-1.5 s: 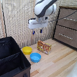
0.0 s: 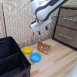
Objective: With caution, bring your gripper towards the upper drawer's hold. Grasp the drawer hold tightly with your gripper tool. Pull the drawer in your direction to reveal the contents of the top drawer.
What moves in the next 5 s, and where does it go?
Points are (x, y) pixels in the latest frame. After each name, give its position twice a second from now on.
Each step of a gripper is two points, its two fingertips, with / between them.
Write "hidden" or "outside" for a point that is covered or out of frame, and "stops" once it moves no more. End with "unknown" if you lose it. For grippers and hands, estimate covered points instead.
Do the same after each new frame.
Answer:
gripper: (47, 30)/(40, 33) (49, 29)/(44, 33) (50, 27)/(45, 32) (49, 24)/(44, 30) (50, 23)/(47, 30) (54, 20)/(51, 27) (61, 16)/(58, 24) (69, 16)/(66, 23) (76, 16)/(73, 23) (76, 18)/(73, 24) (75, 18)/(74, 20)

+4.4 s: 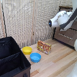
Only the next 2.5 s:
brown fabric drawer with metal handle: (70, 19) (70, 19) (69, 20) (66, 22) (64, 24) (63, 24)
gripper: (75, 17)/(73, 24) (75, 19)/(74, 20) (72, 20)/(72, 21) (66, 22)/(66, 23) (60, 24)/(60, 25) (59, 23)/(59, 25)

